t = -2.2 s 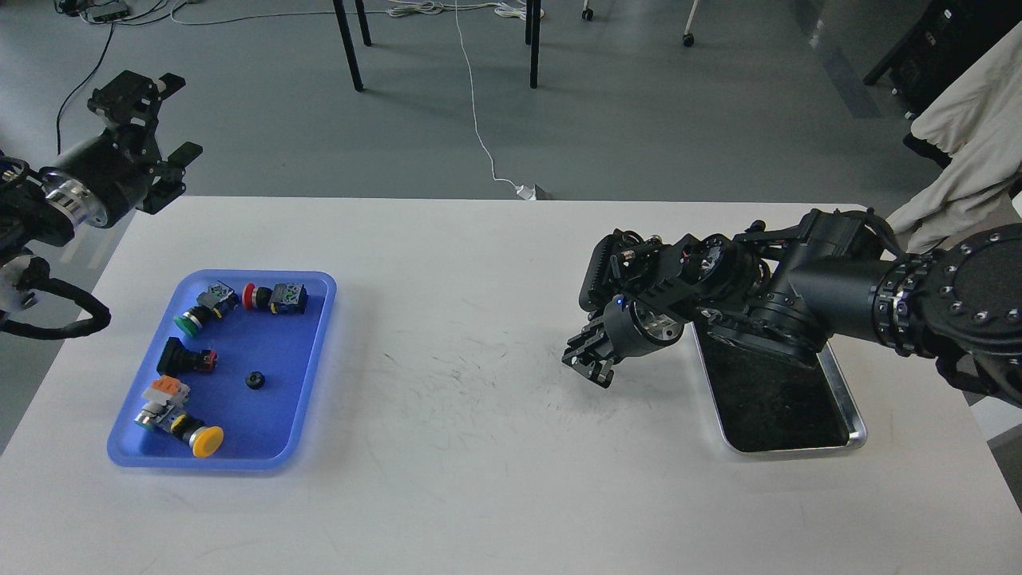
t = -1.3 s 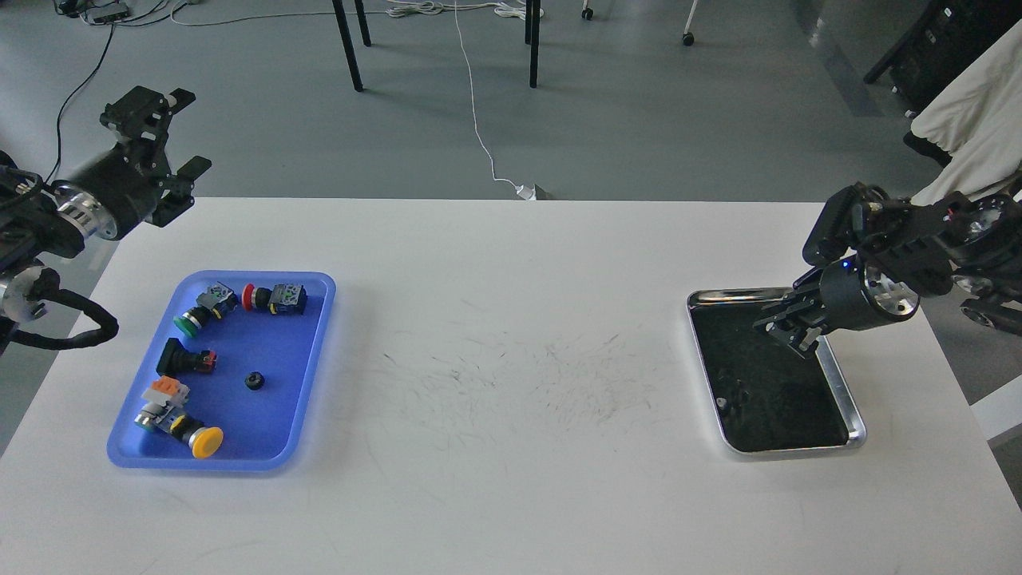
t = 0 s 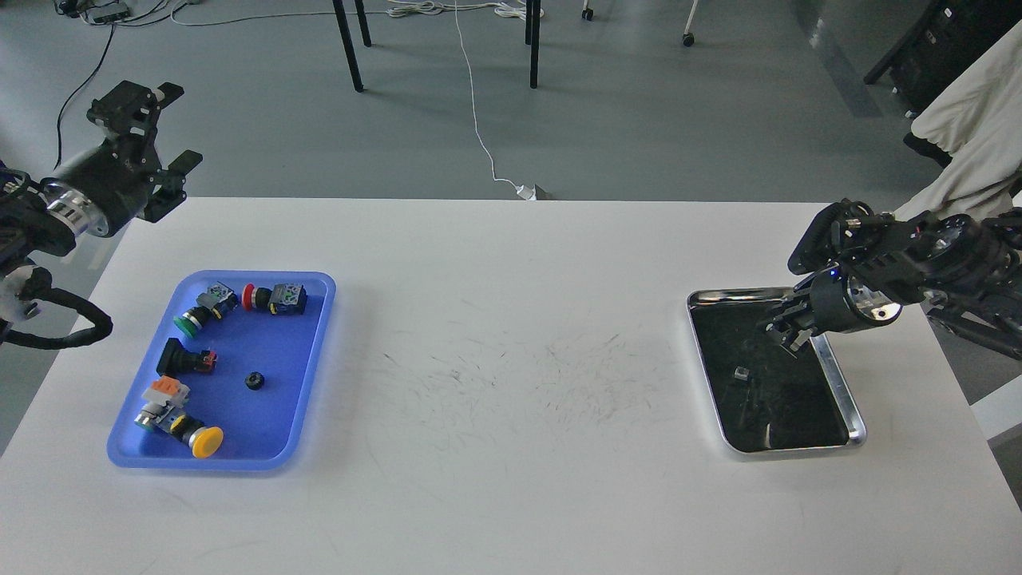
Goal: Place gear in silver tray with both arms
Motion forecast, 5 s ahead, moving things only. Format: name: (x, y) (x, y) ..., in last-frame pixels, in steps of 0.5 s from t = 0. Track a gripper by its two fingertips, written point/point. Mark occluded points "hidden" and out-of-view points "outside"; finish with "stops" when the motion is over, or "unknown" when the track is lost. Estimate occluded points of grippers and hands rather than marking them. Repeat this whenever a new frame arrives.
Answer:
small black gear: (771, 326) (767, 326) (761, 328) (755, 331) (752, 334) stops
robot's left gripper: (168, 90)/(190, 153) (161, 92)/(184, 155) (152, 88)/(176, 151) (153, 89)/(177, 152) (155, 90)/(179, 153) (77, 63)/(113, 130) (53, 61)/(102, 128) (149, 84)/(191, 149) (223, 82)/(262, 150) (208, 96)/(254, 165) (216, 106)/(255, 175)
robot's right gripper: (769, 325)/(769, 325) (764, 323)/(764, 322) (747, 327)/(753, 318) (749, 336)/(758, 322) (750, 338)/(764, 316) (753, 326)/(770, 303) (757, 305)/(785, 278) (757, 233)/(791, 225) (829, 135)/(852, 162) (859, 53)/(849, 109) (902, 21)/(882, 91)

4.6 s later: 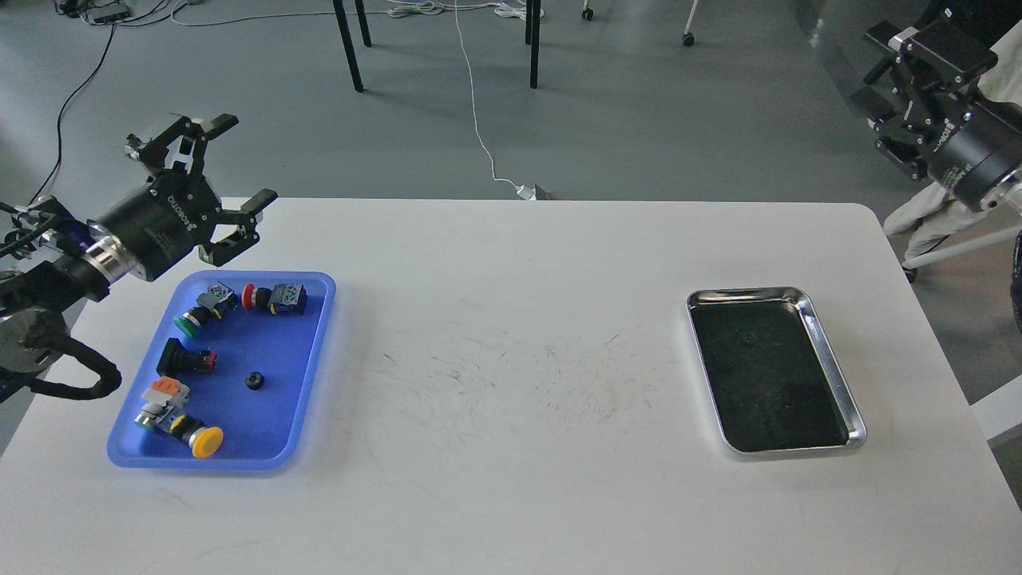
robot's left gripper: (226, 122)/(266, 190) (210, 103)/(250, 172) (207, 96)/(248, 165) (246, 172)/(277, 235) (226, 206)/(245, 269) (220, 203)/(239, 266) (202, 174)/(223, 239) (183, 148)/(204, 215) (194, 146)/(208, 212) (205, 137)/(222, 202) (174, 116)/(197, 184)
robot's right gripper: (873, 28)/(856, 91) (893, 23)/(871, 94) outside/(852, 66) (883, 43)/(820, 107) (886, 69)/(826, 131) (867, 100)/(815, 156) (804, 116)/(774, 178) (779, 136)/(756, 195) (768, 149)/(748, 208) stops

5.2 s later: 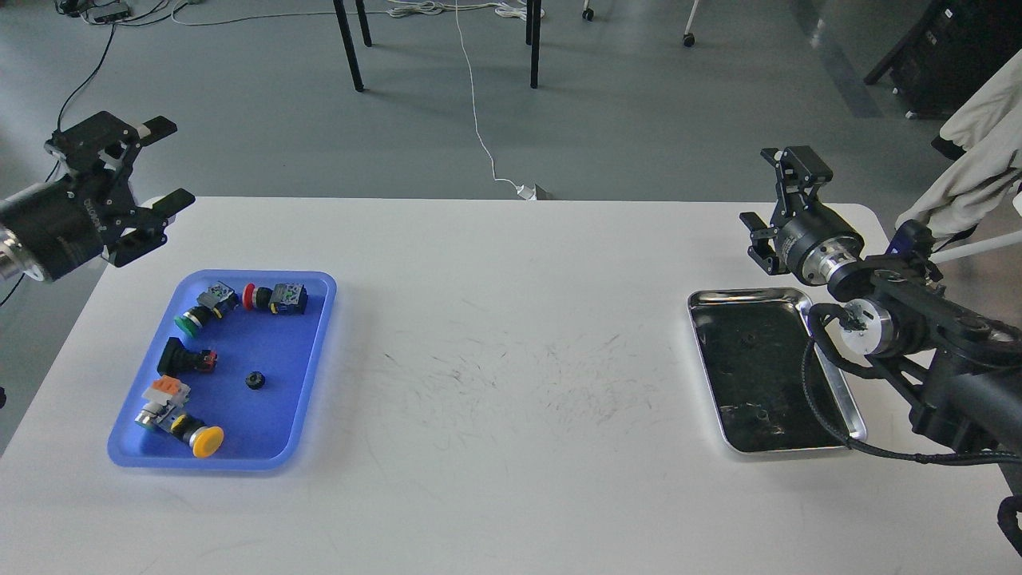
robot's left gripper: (162, 125)/(183, 192) (204, 198)/(200, 252) (217, 215)/(200, 257) (248, 262)/(213, 281) (282, 330)/(241, 305) (270, 357)/(231, 330) (248, 382)/(211, 357) (279, 387)/(248, 364) (267, 391)/(239, 370) (262, 393)/(241, 377) (267, 392)/(251, 379)
robot's right gripper: (766, 151)/(745, 209) (772, 151)/(751, 210) (772, 154)/(752, 212) (768, 158)/(748, 215) (772, 156)/(752, 214) (785, 153)/(764, 211) (784, 153)/(764, 211) (787, 154)/(767, 213) (789, 158)/(769, 216) stops

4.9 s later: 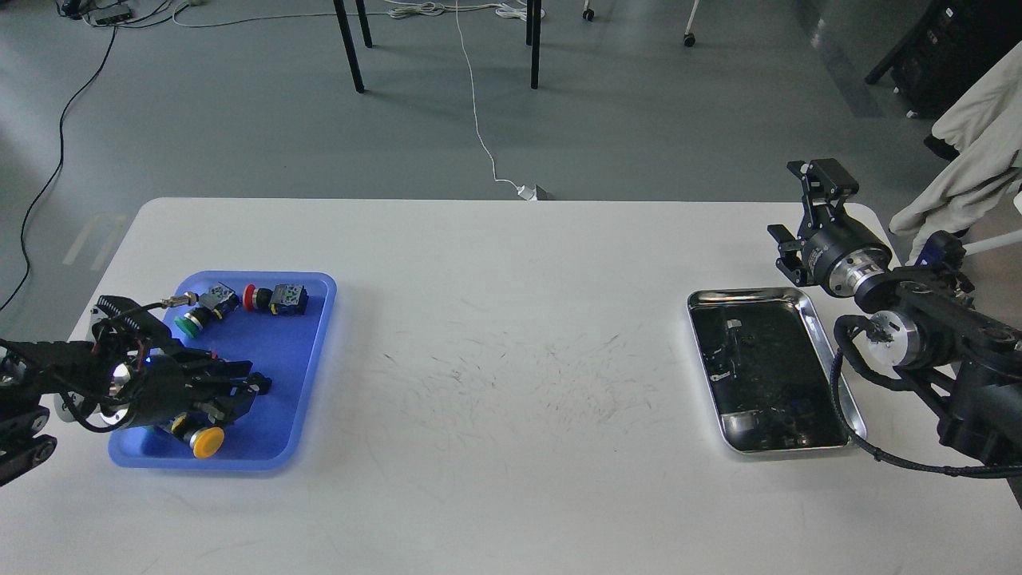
small black gear: (257, 380) (251, 375) (245, 371) (315, 318) (437, 326) (530, 376) (605, 402) (611, 392) stops
robot's left gripper: (266, 392)/(249, 379) (261, 390)/(251, 381) (246, 385)/(237, 377) (306, 303)/(297, 295) (439, 327)/(433, 316) (534, 386)/(530, 372) (615, 410)/(609, 396) (621, 397)/(615, 385) (608, 390)/(601, 378) (608, 397)/(600, 384) (614, 398)/(602, 381)
robot's right gripper: (792, 164)/(772, 221) (792, 166)/(772, 224) (793, 170)/(773, 228) (792, 173)/(773, 230) (814, 157)/(791, 215) (847, 136)/(818, 195) (852, 135)/(823, 194) stops

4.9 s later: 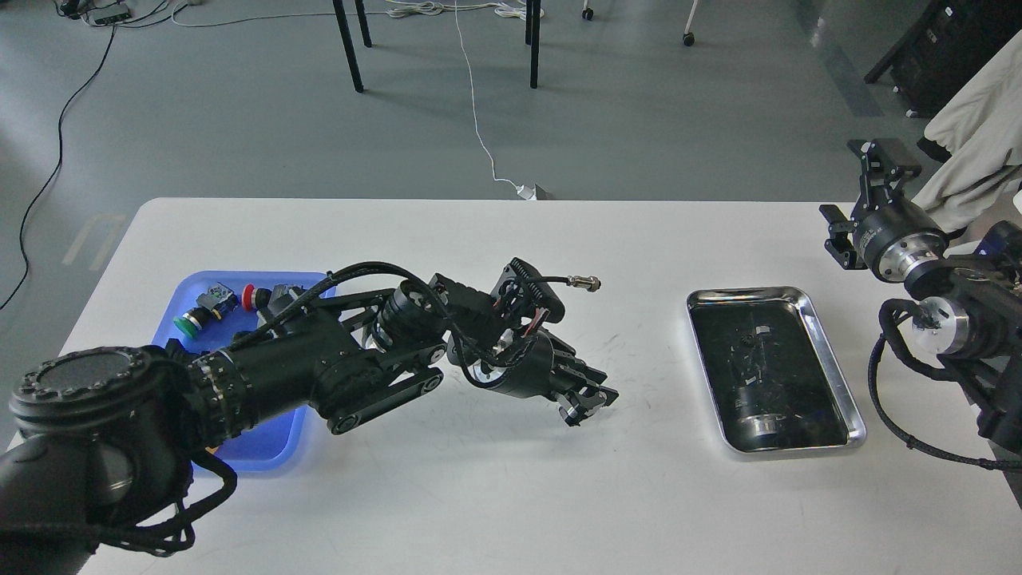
robot's left gripper: (614, 398)/(602, 382) (623, 388)/(607, 367) (660, 277)/(635, 261) (483, 145)/(455, 152) (331, 76)/(308, 112) (240, 93)/(227, 142) (175, 111)/(188, 171) (153, 121)/(182, 180) (141, 126)/(178, 184) stops
robot's right gripper: (853, 142)/(825, 201) (840, 149)/(816, 209) (824, 105)/(807, 168) (727, 88)/(738, 143) (630, 127)/(667, 158) (592, 199)/(639, 194) (566, 274)/(604, 238) (588, 330)/(613, 278) (597, 354)/(613, 299) (622, 404)/(630, 348) (623, 415)/(632, 363)

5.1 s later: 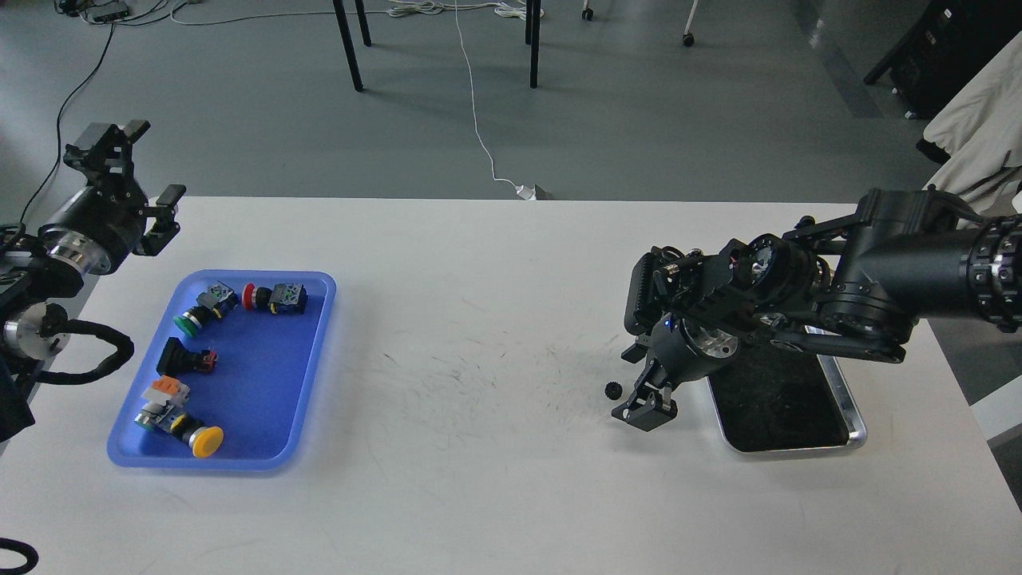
small black gear: (613, 390) (613, 390) (613, 390) (613, 389) (616, 383) (644, 354) (724, 341) (764, 370) (769, 385) (765, 383) hidden
robot's left gripper: (136, 128)/(174, 186) (133, 127)/(172, 186) (133, 130)/(171, 188) (131, 134)/(169, 191) (127, 136)/(165, 194) (131, 137)/(169, 195) (144, 140)/(180, 197) (154, 143)/(190, 200) (155, 147)/(191, 204) stops
robot's right gripper: (622, 415)/(631, 365) (616, 407)/(623, 370) (611, 409)/(617, 376) (612, 404)/(616, 380) (616, 396)/(617, 390) (633, 361)/(633, 357) (725, 344)/(727, 341) (764, 382)/(766, 379) (767, 390)/(770, 382) (757, 394)/(767, 370) (723, 360)/(749, 326)

